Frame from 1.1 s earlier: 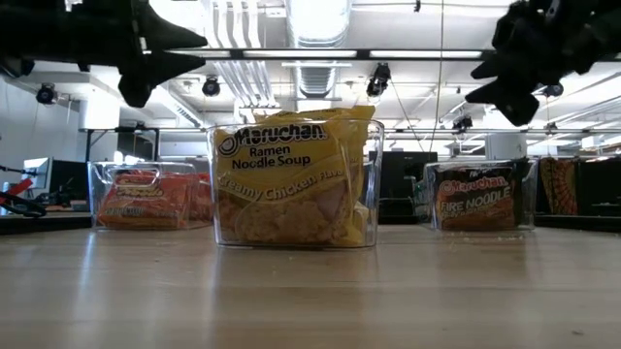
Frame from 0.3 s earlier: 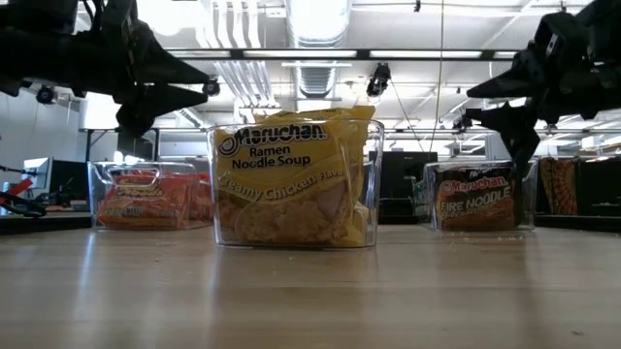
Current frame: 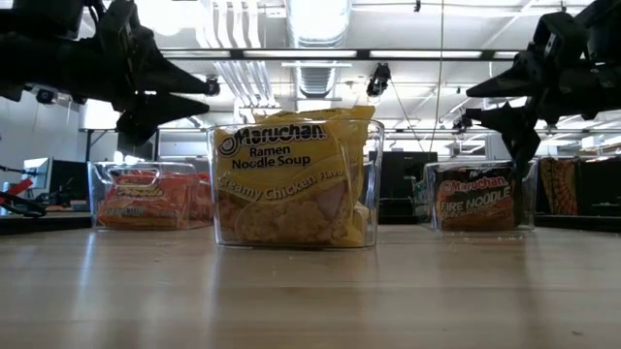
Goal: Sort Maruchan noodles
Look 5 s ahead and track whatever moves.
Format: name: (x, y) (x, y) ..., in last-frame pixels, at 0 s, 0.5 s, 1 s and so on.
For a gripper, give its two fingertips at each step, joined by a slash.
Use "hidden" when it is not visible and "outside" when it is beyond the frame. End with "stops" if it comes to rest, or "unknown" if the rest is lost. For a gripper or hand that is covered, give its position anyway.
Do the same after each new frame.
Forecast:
robot's left gripper: (208, 106)/(209, 89) (197, 122)/(195, 103) (197, 120)/(194, 102) (190, 139)/(187, 122) (168, 157)/(167, 142) (168, 124)/(168, 113) (163, 117)/(163, 103) (162, 109)/(162, 93) stops

